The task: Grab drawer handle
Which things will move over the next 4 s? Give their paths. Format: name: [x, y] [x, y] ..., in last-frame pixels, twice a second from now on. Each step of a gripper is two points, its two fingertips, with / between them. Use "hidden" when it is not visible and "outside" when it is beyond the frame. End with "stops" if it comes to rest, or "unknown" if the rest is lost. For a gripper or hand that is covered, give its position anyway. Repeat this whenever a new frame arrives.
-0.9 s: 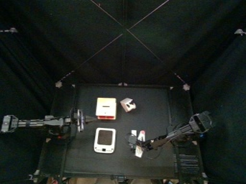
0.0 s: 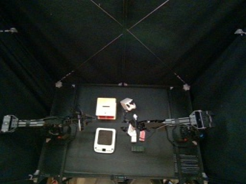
robot's left gripper: [95, 117]/[96, 122] [96, 119]/[96, 124] [99, 121]/[100, 125] [98, 119]/[101, 121] [99, 119]/[103, 121] [100, 119]/[104, 121] [102, 118]/[106, 120] [103, 118]/[108, 119] [104, 117]/[109, 117]
robot's right gripper: [119, 129]/[122, 121] [119, 124]/[120, 120] [117, 113]/[117, 113] [110, 109]/[110, 108] [109, 108]/[109, 108] [108, 107]/[108, 107] [108, 106]/[108, 106] [107, 104]/[108, 104] [108, 104]/[108, 104]

